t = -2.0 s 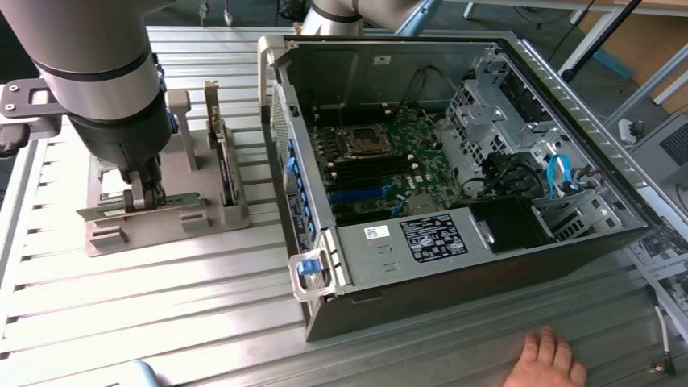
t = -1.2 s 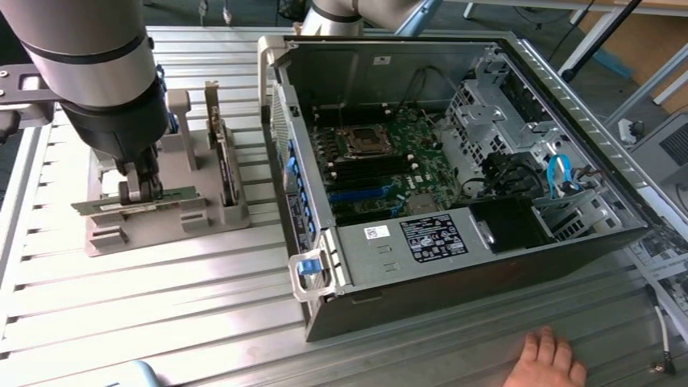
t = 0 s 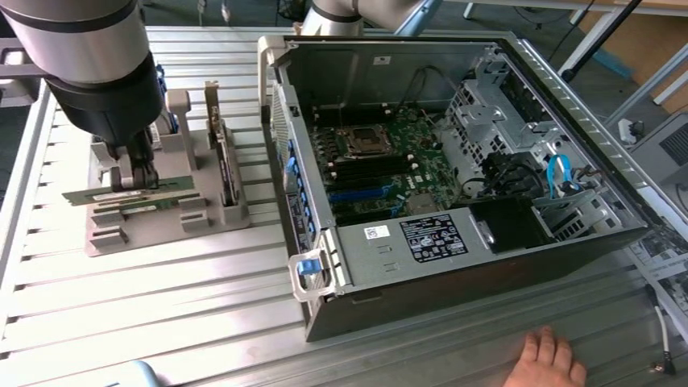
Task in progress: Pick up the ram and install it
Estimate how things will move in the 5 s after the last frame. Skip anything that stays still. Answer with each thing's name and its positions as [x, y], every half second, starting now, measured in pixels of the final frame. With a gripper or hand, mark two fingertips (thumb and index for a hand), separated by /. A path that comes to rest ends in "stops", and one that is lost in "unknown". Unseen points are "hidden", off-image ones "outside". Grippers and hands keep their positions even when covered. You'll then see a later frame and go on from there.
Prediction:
green RAM stick: [128, 190] [125, 186] [123, 182] [118, 174] [113, 166] [109, 159] [106, 152] [102, 146] [97, 140] [94, 134] [92, 130]
black robot gripper: [140, 191]/[139, 186] [138, 186]/[137, 181] [138, 182]/[136, 177] [136, 174]/[135, 168] [134, 165]/[133, 159] [132, 157]/[131, 152] [128, 150]/[127, 145] [125, 143]/[124, 138] [122, 136]/[121, 131] [119, 130]/[118, 125] [119, 127]/[118, 121]

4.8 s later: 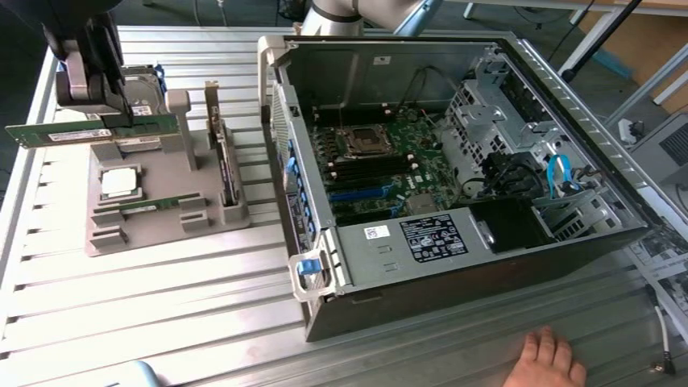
green RAM stick: [91, 130] [93, 130] [98, 130] [104, 129] [111, 129] [120, 128] [129, 128] [140, 127] [148, 127] [157, 126] [165, 126]
black robot gripper: [118, 127]/[117, 121] [120, 127]/[119, 121] [124, 126]/[123, 121] [130, 126]/[129, 120] [137, 125]/[136, 119] [145, 124]/[144, 119] [153, 123]/[152, 118] [164, 123]/[162, 117] [172, 122]/[171, 117] [181, 122]/[180, 117] [190, 122]/[189, 116]

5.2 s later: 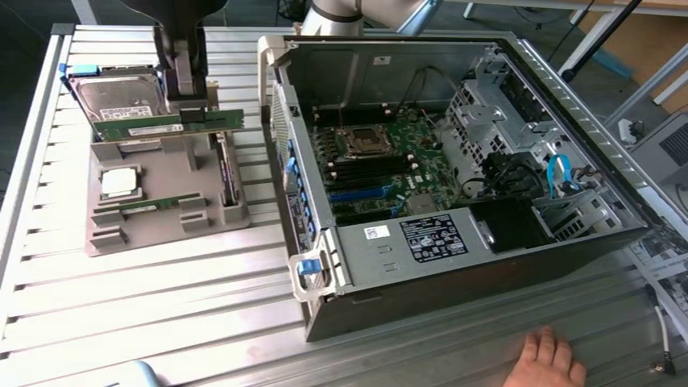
green RAM stick: [169, 126] [177, 125] [186, 124] [195, 123] [206, 123] [215, 122] [223, 122] [231, 121] [241, 121] [251, 120] [259, 119]
black robot gripper: [192, 121]/[191, 116] [201, 121]/[199, 115] [210, 120]/[209, 114] [219, 119]/[218, 114] [229, 119]/[228, 113] [238, 118]/[237, 113] [247, 118]/[245, 112] [255, 117]/[254, 112] [264, 116]/[263, 111] [273, 116]/[272, 110] [282, 115]/[281, 110]

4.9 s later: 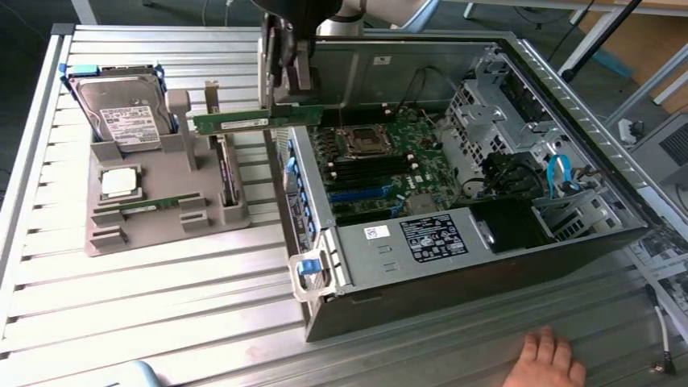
green RAM stick: [258, 119] [265, 119] [273, 119] [281, 118] [290, 117] [298, 117] [306, 117] [314, 116] [322, 116] [331, 115] [340, 115]
black robot gripper: [281, 115]/[279, 110] [288, 115]/[287, 110] [296, 114]/[295, 109] [303, 114]/[302, 109] [312, 113]/[311, 108] [319, 113]/[318, 108] [327, 112]/[326, 107] [335, 112]/[334, 106] [343, 111]/[342, 106] [352, 111]/[350, 105] [360, 111]/[359, 105]
human hand: [503, 385]/[531, 334] [501, 385]/[531, 334] [532, 385]/[556, 341] outside outside outside outside outside outside outside outside

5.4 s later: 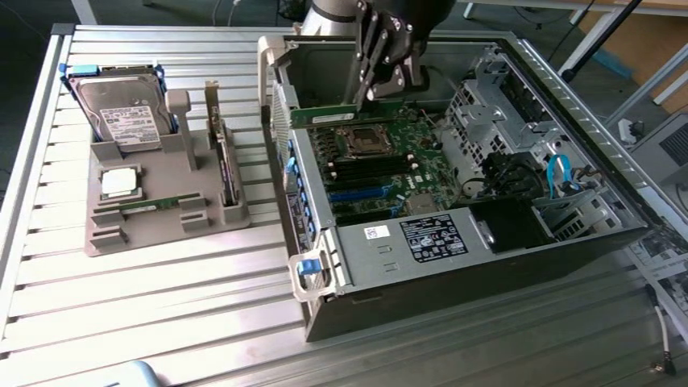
green RAM stick: [347, 114] [356, 114] [363, 114] [369, 114] [378, 113] [387, 112] [397, 111] [406, 111] [417, 111] [425, 111] [428, 111]
black robot gripper: [368, 111]/[367, 105] [375, 110]/[374, 105] [383, 110]/[382, 104] [390, 110]/[389, 104] [400, 109]/[398, 104] [409, 109]/[408, 103] [418, 108]/[417, 103] [428, 107]/[427, 102] [439, 106]/[437, 101] [446, 106]/[445, 101] [449, 107]/[448, 101]

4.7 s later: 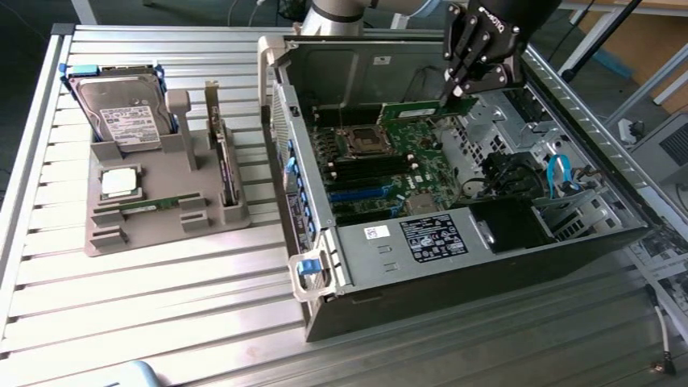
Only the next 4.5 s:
green RAM stick: [428, 111] [428, 111] [427, 113] [425, 116] [425, 116] [425, 116] [423, 114] [420, 110] [417, 106] [415, 102]
black robot gripper: [449, 106]/[448, 101] [449, 107]/[448, 102] [448, 110]/[447, 104] [446, 112]/[445, 107] [446, 113]/[445, 108] [446, 113]/[445, 108] [444, 111]/[443, 106] [441, 107]/[440, 102] [439, 103]/[438, 97] [436, 99]/[435, 94]

